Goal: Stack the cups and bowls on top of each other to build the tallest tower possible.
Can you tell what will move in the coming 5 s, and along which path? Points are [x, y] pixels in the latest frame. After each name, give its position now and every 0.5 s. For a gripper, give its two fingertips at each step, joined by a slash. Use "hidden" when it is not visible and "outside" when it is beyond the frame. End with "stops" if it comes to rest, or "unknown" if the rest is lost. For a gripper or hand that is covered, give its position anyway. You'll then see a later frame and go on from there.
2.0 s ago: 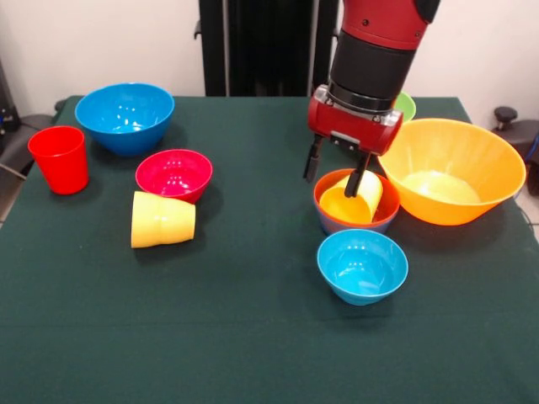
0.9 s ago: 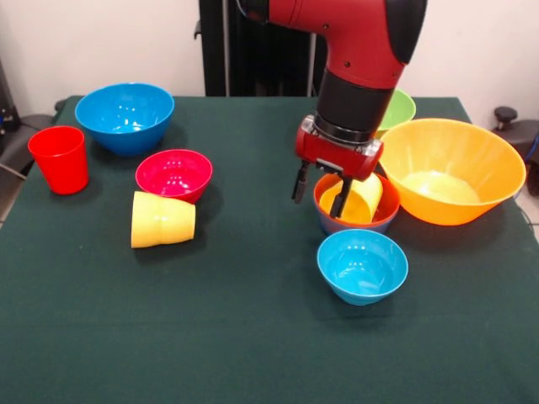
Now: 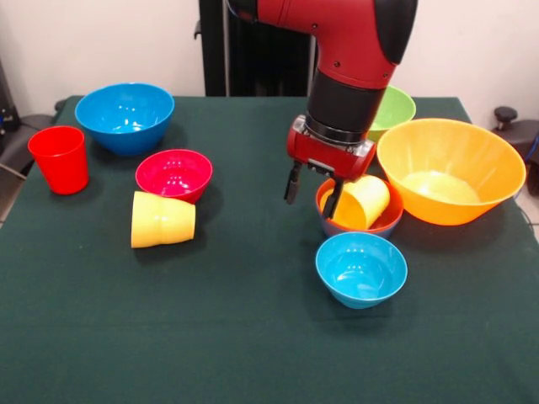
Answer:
gripper: [323, 216]/[295, 204] [329, 210]/[301, 198] [333, 202]/[304, 190] [335, 203]/[306, 191] [339, 205]/[310, 193] [336, 210]/[308, 199] [330, 217]/[304, 206] [331, 224]/[305, 213] [330, 233]/[307, 223] [327, 231]/[312, 225] [327, 231]/[312, 224]

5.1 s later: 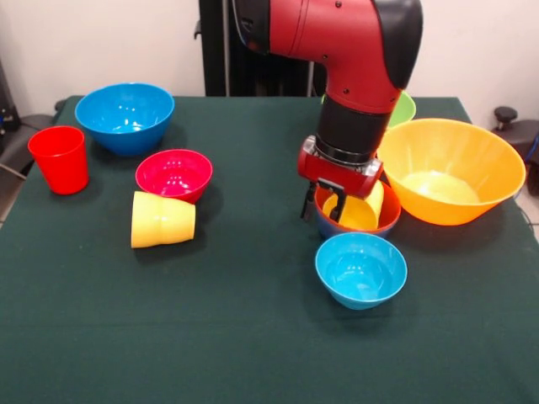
yellow cup: [355, 204] [352, 185] [350, 119] [391, 72] [470, 64] [498, 72] [460, 109] [439, 137] [448, 146] [458, 148] [449, 155]
small orange bowl: [358, 206] [352, 184] [350, 122] [391, 79] [466, 71] [493, 79] [456, 114] [436, 139] [446, 148] [456, 150] [447, 156]
slate blue bowl: [357, 213] [351, 191] [348, 131] [389, 90] [462, 82] [487, 90] [451, 122] [431, 146] [441, 154] [451, 156] [442, 162]
light blue bowl: [360, 270] [350, 298] stops
gripper: [327, 230]/[312, 224] [315, 192]/[315, 192] [293, 124]/[293, 124] [321, 74]/[320, 73] [409, 66]/[409, 66] [446, 71]/[445, 71] [411, 103]/[411, 103] [387, 134]/[387, 134] [400, 141]/[400, 141] [417, 140]/[417, 140] [409, 145]/[409, 145]

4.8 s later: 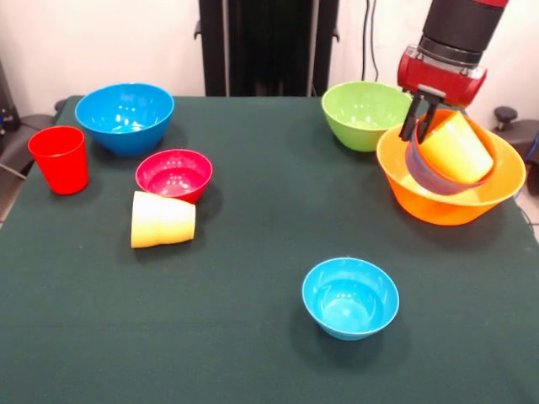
yellow cup: [456, 149] [438, 163] [424, 167] [419, 165] [421, 167] [417, 170] stops
small orange bowl: [454, 151] [437, 163] [419, 168] [415, 168] [416, 169] [414, 172] stops
slate blue bowl: [449, 157] [432, 169] [415, 175] [411, 175] [413, 176] [412, 179] stops
large yellow-orange bowl: [450, 171] [447, 176] [437, 178] [431, 177] stops
gripper: [412, 142]/[412, 142] [397, 158]/[397, 158] [390, 166]/[384, 163] [401, 171]/[376, 159] [408, 166]/[382, 155] [419, 138]/[391, 127] [407, 101]/[378, 91] [340, 90]/[314, 78] [257, 130]/[236, 115] [248, 157]/[227, 143] [228, 168]/[208, 154]

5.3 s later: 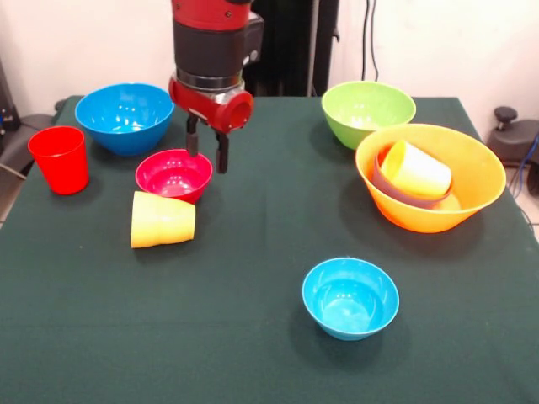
gripper: [218, 170]/[197, 157] [233, 161]/[209, 150] [254, 162]/[228, 153] [274, 159]/[247, 150] [274, 158]/[246, 149] [212, 156]/[188, 147] [204, 163]/[180, 153] [233, 177]/[208, 169] [244, 187]/[220, 179] [239, 186]/[215, 178] [218, 171]/[191, 163]

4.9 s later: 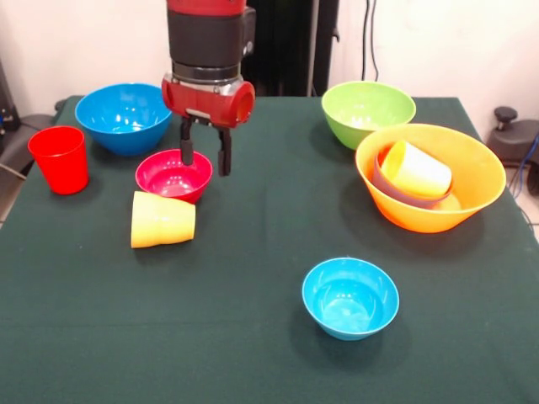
pink bowl: [174, 178] [174, 178] [174, 178] [174, 178] [174, 178] [174, 178] [182, 171] [190, 162] [180, 161] [160, 161] [161, 160]
gripper: [220, 172]/[193, 164] [222, 173]/[195, 165] [229, 178]/[203, 170] [225, 178]/[199, 169] [216, 177]/[191, 168] [217, 184]/[193, 176] [224, 190]/[201, 183] [223, 191]/[201, 184] [195, 180]/[192, 179] [190, 176]/[190, 176] [191, 175]/[191, 175]

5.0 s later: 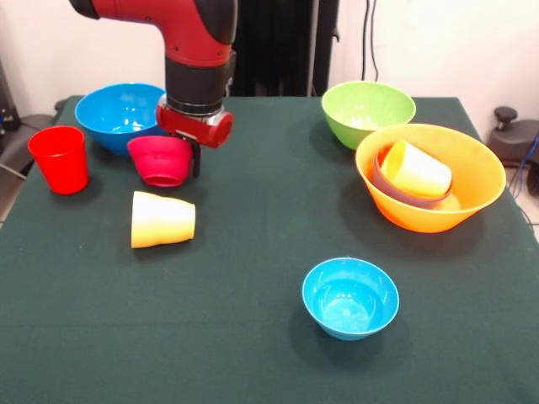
pink bowl: [161, 160] [176, 149] [200, 120] [301, 102] [371, 95] [409, 100] [416, 109] [442, 172] [452, 178] stops
gripper: [190, 175]/[190, 175] [207, 166]/[207, 166] [236, 137]/[236, 137] [336, 120]/[336, 120] [411, 114]/[411, 114] [445, 118]/[445, 118] [449, 128]/[449, 128] [449, 143]/[418, 133] [436, 147]/[405, 136] [422, 136]/[391, 125] [335, 98]/[308, 84]

